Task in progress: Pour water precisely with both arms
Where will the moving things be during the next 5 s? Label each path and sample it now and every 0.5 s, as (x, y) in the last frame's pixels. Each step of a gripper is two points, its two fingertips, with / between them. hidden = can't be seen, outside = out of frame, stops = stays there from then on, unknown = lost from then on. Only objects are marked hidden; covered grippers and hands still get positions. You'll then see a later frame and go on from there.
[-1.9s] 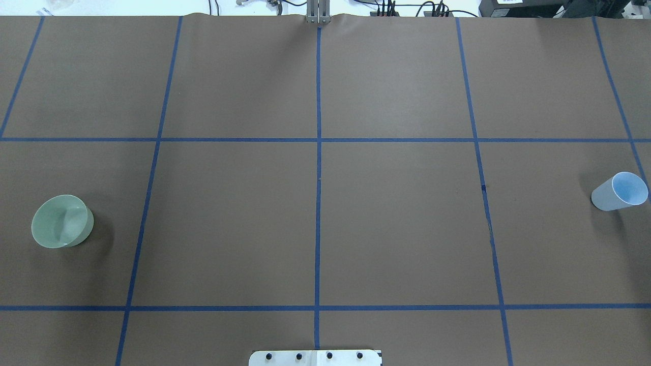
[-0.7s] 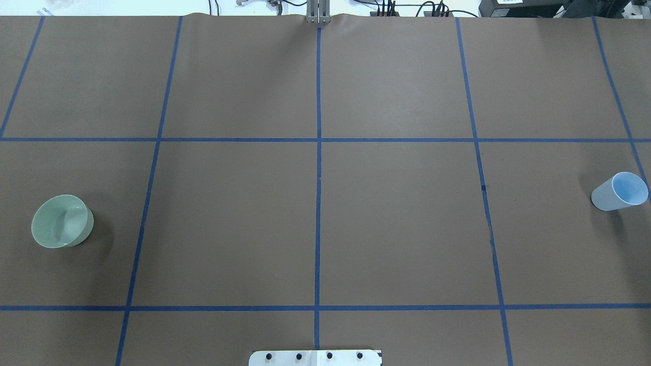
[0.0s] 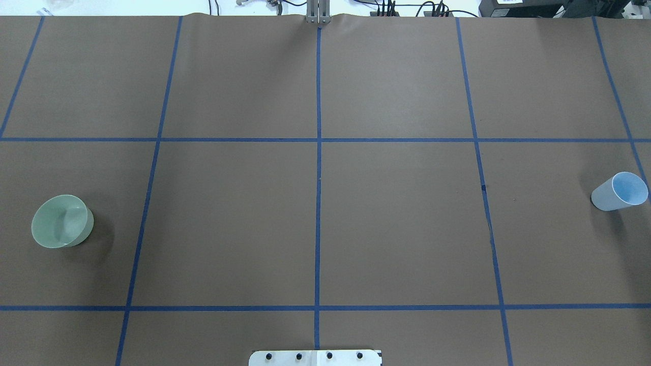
pale green bowl: (62, 222) (62, 222) (62, 222) (62, 222) (62, 222) (62, 222) (70, 218) (96, 208) (144, 185) (225, 167) (288, 167)
robot's left gripper: outside outside outside outside/(20, 183) (3, 198)/(37, 205) (23, 209)/(51, 216) (43, 215)/(46, 216) (65, 212)/(66, 212) (119, 176)/(120, 176) (206, 162)/(207, 162) (267, 163)/(268, 163)

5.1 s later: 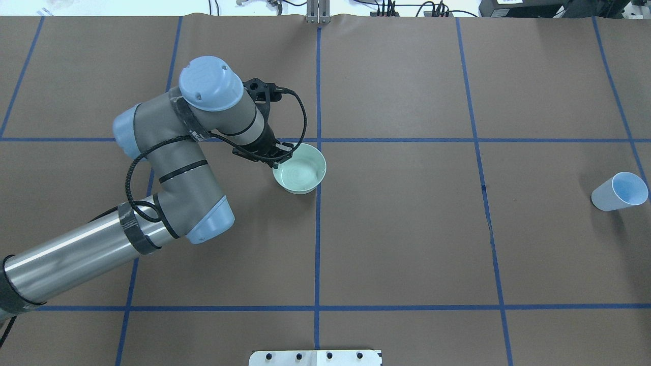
pale green bowl: (300, 169) (318, 183) stops
robot's left gripper: (278, 166)/(279, 166) (297, 179)/(297, 179) (293, 177)/(308, 178) (217, 145)/(256, 154) (68, 105)/(106, 125) outside outside outside outside stops
robot's right gripper: outside outside outside outside outside (625, 148)/outside (609, 170)/outside (592, 189)/(636, 207) (595, 193)/(635, 213) (593, 187)/(630, 207) (595, 186)/(631, 206)

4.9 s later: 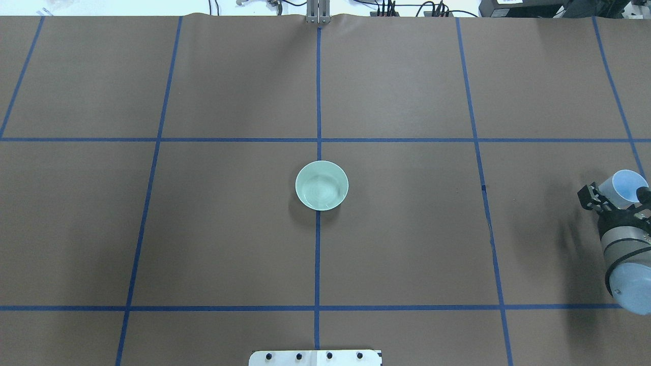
light blue cup: (620, 190) (621, 190) (623, 190) (629, 188) (624, 171) (595, 151) (545, 145) (481, 151) (418, 158) (377, 160) (357, 173)
robot's right gripper: (592, 186)/(629, 206) (601, 186)/(638, 205) (602, 185)/(639, 203) (610, 182)/(637, 196) (606, 166)/(635, 179) (575, 146)/(605, 153) (523, 149)/(552, 144) (457, 166)/(478, 149) (402, 176)/(417, 152) (368, 177)/(382, 153) (350, 189)/(366, 165)

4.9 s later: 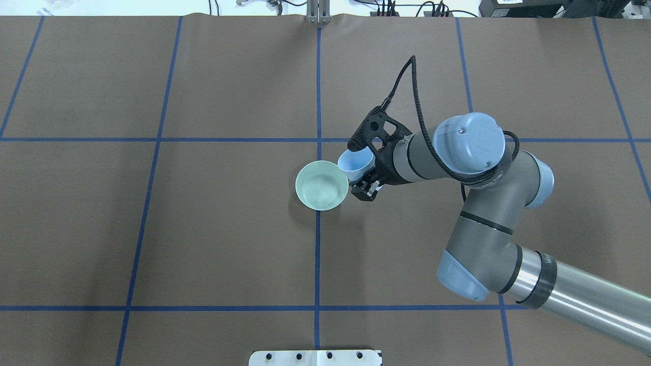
light blue cup: (359, 168) (352, 187) (346, 193) hidden (341, 194) (342, 198) (342, 201) (337, 190) hidden (424, 143) (458, 141)
robot's right gripper: (353, 186)/(369, 162) (343, 201)/(361, 177) (336, 207)/(355, 183) (334, 208)/(355, 185) (332, 210)/(353, 186) (335, 215)/(357, 190) (336, 218)/(358, 192) (329, 213)/(351, 187) (339, 190)/(362, 164) (391, 166)/(416, 143) (438, 154)/(466, 137)

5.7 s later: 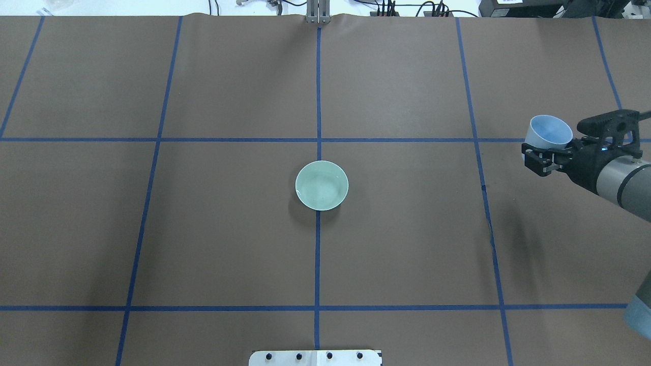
light blue cup: (546, 136) (551, 148) (550, 161) (546, 175) stops
robot's left gripper: outside outside outside outside outside outside outside outside outside (61, 108)/(93, 114) (170, 142)/(205, 142)
robot's right gripper: (521, 147)/(550, 140) (528, 156)/(557, 150) (528, 169)/(556, 163) (525, 172)/(561, 164) (523, 168)/(559, 159) (537, 149)/(572, 139) (551, 116)/(588, 106) (603, 88)/(641, 76) outside outside outside

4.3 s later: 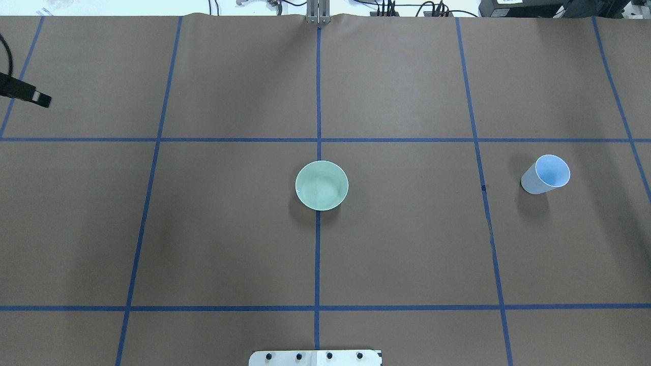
pale green bowl: (321, 185) (321, 185) (321, 185) (321, 185) (321, 185) (321, 187) (318, 183) (270, 170) (178, 155) (105, 155) (57, 164)
robot's left gripper: (23, 97)/(54, 105) (134, 131)/(168, 132) (230, 157)/(267, 153) (271, 178)/(309, 174) (278, 189)/(313, 186) (294, 193)/(303, 193) (301, 188)/(302, 188) (261, 164)/(262, 164) (161, 145)/(162, 146) (81, 143)/(82, 143) (43, 155)/(43, 155)

